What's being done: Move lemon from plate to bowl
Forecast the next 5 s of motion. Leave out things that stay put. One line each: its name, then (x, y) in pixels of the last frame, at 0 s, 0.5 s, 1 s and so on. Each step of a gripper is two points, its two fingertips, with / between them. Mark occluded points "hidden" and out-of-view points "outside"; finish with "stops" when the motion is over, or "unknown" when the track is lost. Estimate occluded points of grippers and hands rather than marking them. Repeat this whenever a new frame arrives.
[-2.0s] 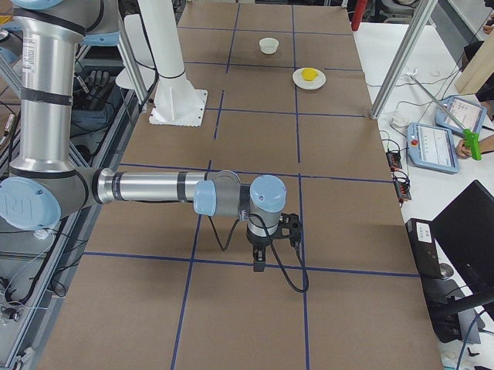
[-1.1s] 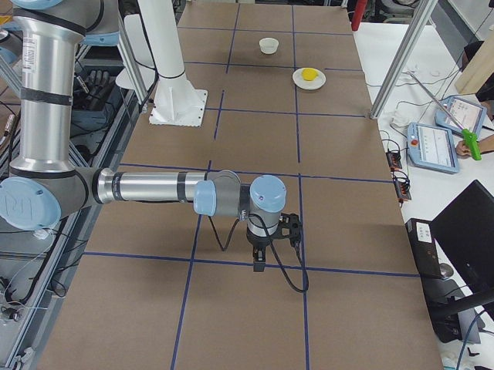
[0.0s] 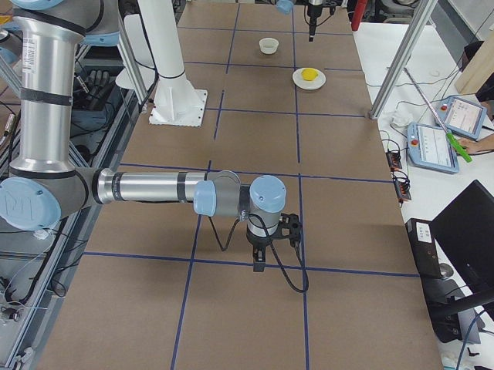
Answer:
yellow lemon: (310, 74) (310, 74) (310, 74) (310, 74) (311, 72) (314, 68) (311, 59) (296, 45) (276, 32) (271, 34) (268, 37)
right gripper: (311, 42)/(311, 36) (314, 56)/(314, 51) (316, 70)/(316, 64) (312, 77)/(312, 71) (311, 79)/(311, 73) (314, 76)/(314, 70) (311, 67)/(311, 60) (296, 53)/(296, 47) (276, 40)/(276, 34) (271, 41)/(271, 36) (268, 42)/(268, 37)

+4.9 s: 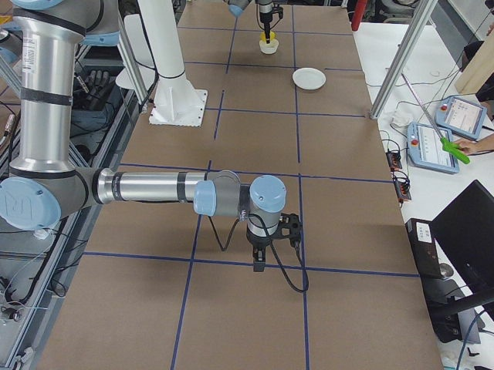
right gripper: (268, 43)/(268, 38) (269, 39)/(269, 34) (270, 35)/(270, 30) (273, 27)/(273, 22) (279, 14)/(279, 9) outside outside outside outside outside outside

